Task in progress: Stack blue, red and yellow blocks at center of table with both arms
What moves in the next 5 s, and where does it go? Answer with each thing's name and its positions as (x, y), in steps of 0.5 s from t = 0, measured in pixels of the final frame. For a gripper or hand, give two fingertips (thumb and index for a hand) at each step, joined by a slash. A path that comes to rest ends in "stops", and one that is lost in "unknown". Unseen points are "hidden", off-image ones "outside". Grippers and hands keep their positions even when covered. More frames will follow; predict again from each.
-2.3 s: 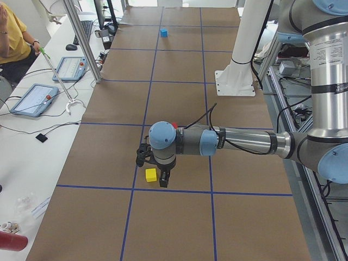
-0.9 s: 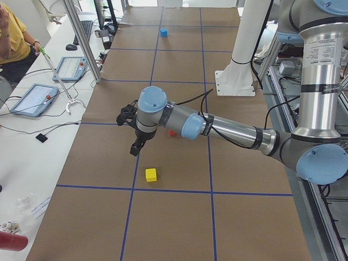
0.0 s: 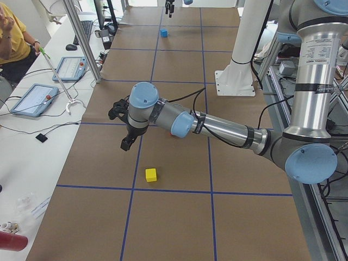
blue block: (164, 33) (164, 33) (164, 33) (163, 34) (161, 36) (157, 44) (160, 57) (163, 70) (165, 77) stops
hand on the left: (7, 20)/(12, 19) (7, 20)/(13, 19) (6, 19)/(13, 19) (5, 19)/(10, 15) (5, 18)/(8, 12) (6, 19)/(8, 14) (6, 21)/(7, 15) (7, 22)/(5, 16) (7, 23)/(5, 16) (6, 21)/(8, 14) (6, 21)/(10, 16)
robot's left gripper: (128, 148)/(140, 133) (128, 148)/(140, 134) (129, 149)/(141, 134) (129, 149)/(141, 134) (129, 149)/(141, 134) (129, 150)/(141, 135) (129, 150)/(141, 135) (129, 153)/(141, 138) (129, 153)/(141, 138) (128, 151)/(141, 136) (131, 140)/(143, 126)
robot's right gripper: (170, 19)/(167, 16) (166, 29)/(163, 25) (168, 34)/(165, 30) (168, 37)/(165, 33) (163, 38)/(161, 35) (158, 49)/(157, 47) (160, 69)/(161, 65) (166, 79)/(167, 75) (166, 82)/(167, 77) (161, 78)/(163, 71) (146, 51)/(149, 46)

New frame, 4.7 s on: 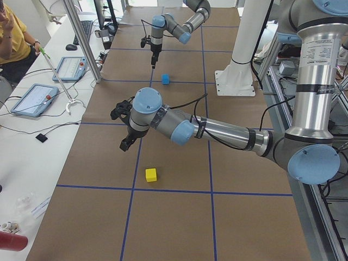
red block: hidden hidden (173, 129) (173, 129) (173, 129) (173, 129) (171, 117) (169, 103) (166, 89) (164, 78) (163, 70)
hand on the left: (6, 20)/(9, 14) (7, 21)/(11, 18) (7, 22)/(14, 22) (7, 22)/(13, 21) (6, 19)/(10, 17) (4, 17)/(7, 12) (6, 16)/(9, 11) (8, 15)/(11, 9) (9, 14)/(13, 9) (8, 16)/(13, 12) (7, 17)/(12, 13)
robot's left gripper: (126, 148)/(140, 134) (138, 133)/(147, 118) (156, 124)/(160, 111) (167, 130)/(168, 118) (171, 132)/(172, 121) (174, 135)/(174, 123) (175, 135)/(176, 126) (175, 123)/(176, 116) (169, 92)/(171, 87) (166, 76)/(168, 72) (166, 74)/(167, 70)
robot's right gripper: (154, 69)/(157, 63) (143, 37)/(145, 32) (146, 9)/(145, 4) (152, 1)/outside (153, 0)/outside (153, 0)/outside (153, 0)/outside (154, 1)/outside (158, 2)/outside stops

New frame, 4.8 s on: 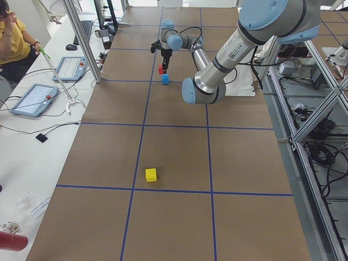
hand on the left: (7, 17)/(13, 14) (5, 16)/(10, 13) (5, 16)/(9, 12) (7, 15)/(11, 10) (8, 15)/(12, 9) (7, 17)/(11, 11) (6, 21)/(10, 15) (5, 18)/(9, 12) (5, 14)/(8, 8) (5, 15)/(7, 9) (4, 16)/(6, 11)
robot's left gripper: (165, 74)/(167, 70) (167, 75)/(168, 71) (168, 76)/(169, 72) (168, 77)/(169, 70) (165, 74)/(168, 66) (155, 94)/(163, 86) (150, 130)/(157, 118) (152, 159)/(158, 146) (151, 176)/(155, 161) (149, 179)/(150, 163) (144, 182)/(144, 166)

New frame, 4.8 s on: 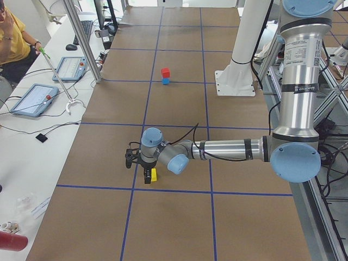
yellow block: (151, 175) (151, 175) (151, 175) (151, 175) (151, 176) (147, 149) (142, 121) (151, 86) (158, 72) (163, 67) (167, 64)
hand on the left: (4, 16)/(6, 10) (4, 17)/(6, 12) (4, 18)/(6, 14) (4, 19)/(7, 15) (5, 20)/(10, 17) (5, 18)/(8, 14) (4, 16)/(7, 12) (4, 15)/(8, 11) stops
robot's left gripper: (146, 182)/(146, 166) (143, 181)/(143, 165) (147, 180)/(147, 164) (150, 184)/(150, 169) (151, 183)/(151, 170) (148, 168)/(150, 160) (140, 132)/(141, 124) (149, 90)/(150, 84) (165, 67)/(165, 62) (170, 67)/(169, 62) (168, 70)/(167, 65)

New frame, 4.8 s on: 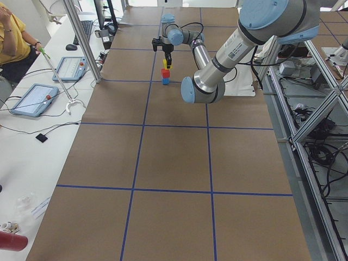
hand on the left: (3, 13)/(7, 9) (3, 13)/(7, 10) (4, 14)/(8, 11) (4, 15)/(8, 11) (4, 15)/(9, 12) (4, 16)/(9, 13) (4, 16)/(9, 13) (4, 17)/(9, 13) (5, 18)/(9, 13) stops
robot's left gripper: (168, 69)/(167, 65) (166, 71)/(165, 67) (166, 71)/(165, 67) (166, 72)/(165, 67) (166, 72)/(165, 65) (160, 68)/(160, 60) (146, 87)/(153, 78) (132, 136)/(144, 123) (140, 180)/(150, 164) (154, 192)/(162, 174) (156, 195)/(164, 176)

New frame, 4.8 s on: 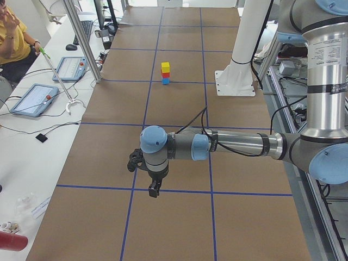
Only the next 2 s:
hand on the left: (5, 20)/(9, 13) (6, 20)/(11, 15) (6, 20)/(14, 16) (7, 20)/(15, 18) (7, 20)/(16, 19)
robot's left gripper: (157, 194)/(164, 175) (155, 196)/(163, 177) (157, 198)/(164, 179) (159, 200)/(166, 180) (165, 204)/(172, 184)

